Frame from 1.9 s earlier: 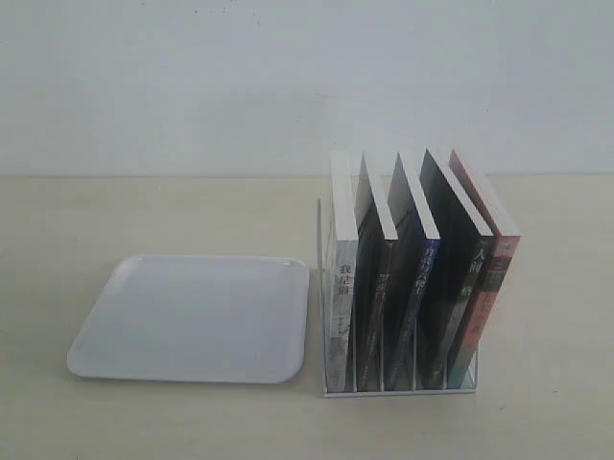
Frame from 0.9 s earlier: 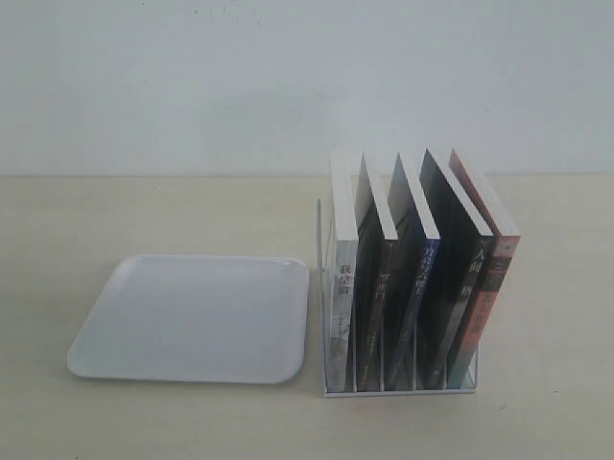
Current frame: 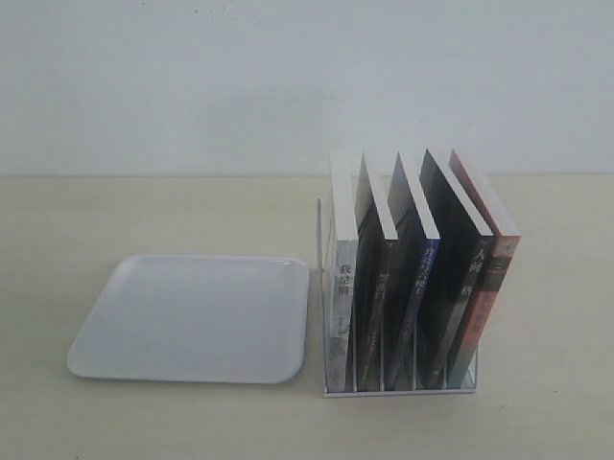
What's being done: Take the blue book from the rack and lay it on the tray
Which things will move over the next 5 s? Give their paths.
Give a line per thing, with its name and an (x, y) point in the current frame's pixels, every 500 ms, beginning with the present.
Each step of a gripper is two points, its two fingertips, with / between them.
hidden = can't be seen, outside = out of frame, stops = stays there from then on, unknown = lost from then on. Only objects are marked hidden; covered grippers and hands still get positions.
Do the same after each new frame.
black robot gripper: outside outside (269, 34)/(275, 33) (301, 81)/(312, 80) (335, 132)/(349, 131) (337, 149)/(350, 149) (331, 140)/(344, 140) (329, 159)/(346, 161) (309, 188)/(349, 200) (296, 210)/(360, 222) (295, 229)/(372, 231)

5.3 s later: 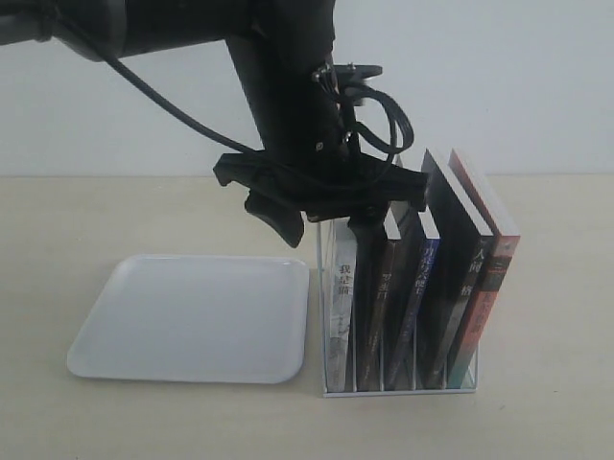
white book: (341, 268) (324, 266) (328, 252) (332, 233) (334, 230) (333, 231) (331, 239) (335, 252) (339, 263) stops
black book: (448, 267) (435, 268) (439, 269) (445, 269) (452, 270) (451, 270) (444, 269) stops
black robot gripper: (294, 247)/(368, 247) (306, 241)/(332, 245) (311, 221)/(338, 225) (319, 194)/(347, 196) (320, 191)/(349, 194) (320, 192)/(349, 195) (319, 200)/(346, 203) (322, 198)/(361, 204) (319, 171)/(369, 177) (328, 122)/(384, 121) (369, 160)/(425, 155)

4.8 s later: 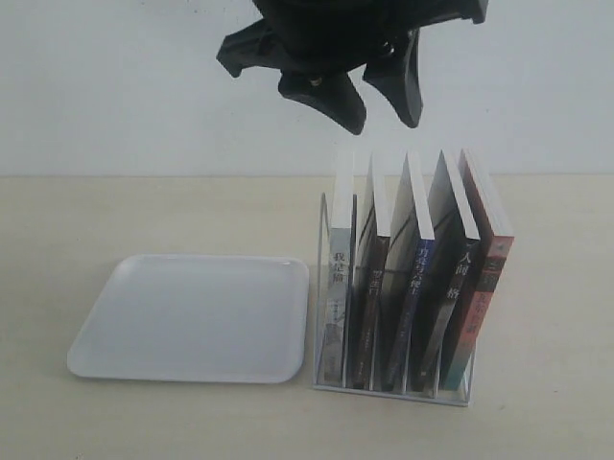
white book: (340, 263) (340, 263) (340, 263) (340, 263) (332, 263) stops
dark brown book: (371, 268) (371, 268) (372, 268) (372, 268) (371, 268) (368, 268) (359, 266) (358, 252) (358, 238) (358, 233) (361, 230)
black robot gripper: (357, 134)/(413, 127) (388, 198)/(442, 195) (377, 214)/(428, 212) (366, 229)/(413, 229) (352, 227)/(398, 231) (346, 224)/(392, 229) (349, 237)/(372, 242) (347, 221)/(371, 227) (344, 206)/(370, 212) (343, 199)/(369, 206) (348, 197)/(373, 204)

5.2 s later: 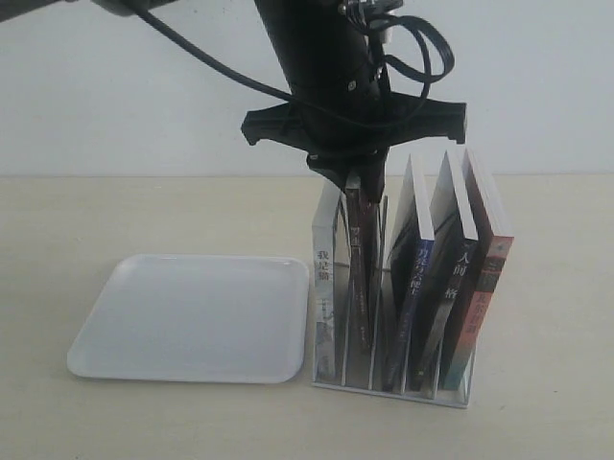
blue book: (409, 270) (409, 270) (409, 270) (410, 270) (409, 270) (409, 270) (409, 270) (409, 270) (403, 271) (398, 271) (397, 249)
dark brown book: (362, 229) (365, 255) (371, 269) (373, 269) (373, 269) (372, 269) (369, 269) (366, 269) (359, 269) (352, 268) (360, 268)
black robot gripper: (349, 196)/(375, 203) (356, 218)/(385, 223) (359, 224)/(402, 227) (353, 189)/(414, 189) (360, 132)/(429, 124) (392, 144)/(464, 133) (397, 193)/(461, 186) (401, 241)/(459, 239) (397, 245)/(439, 244) (392, 249)/(420, 249) (390, 223)/(414, 225)

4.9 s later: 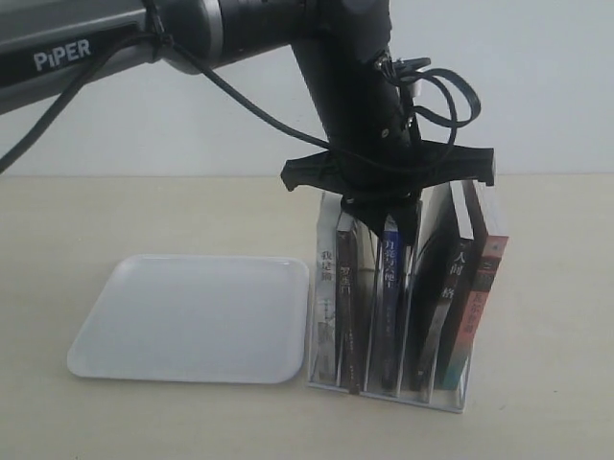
blue book: (392, 267) (417, 175) (420, 103) (373, 37) (254, 3) (182, 42) (172, 106) (161, 171) (168, 217) (175, 264) (175, 277)
white book: (334, 263) (349, 261) stops
dark brown book: (354, 268) (382, 266) stops
wire book rack: (393, 306) (406, 304) stops
black robot gripper: (386, 242)/(409, 245) (407, 146)/(434, 146) (395, 73)/(424, 72) outside outside outside outside (104, 119)/(98, 131) (107, 174)/(101, 187) (110, 229)/(103, 243) (110, 246)/(104, 260)

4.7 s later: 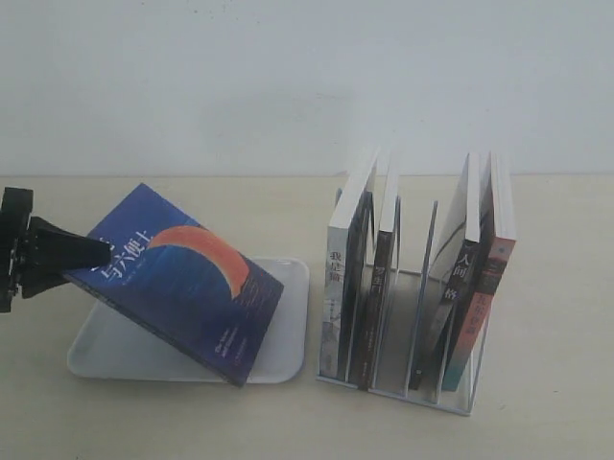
blue book: (178, 283) (174, 273) (179, 278) (182, 282) (187, 297) (192, 313) stops
black robot gripper: (111, 251)/(105, 265) (109, 243)/(104, 256) (121, 227)/(106, 260) (125, 215)/(106, 262) (102, 229)/(91, 261) (80, 243)/(77, 260) (75, 239)/(75, 254) (44, 188)/(47, 205) outside outside outside

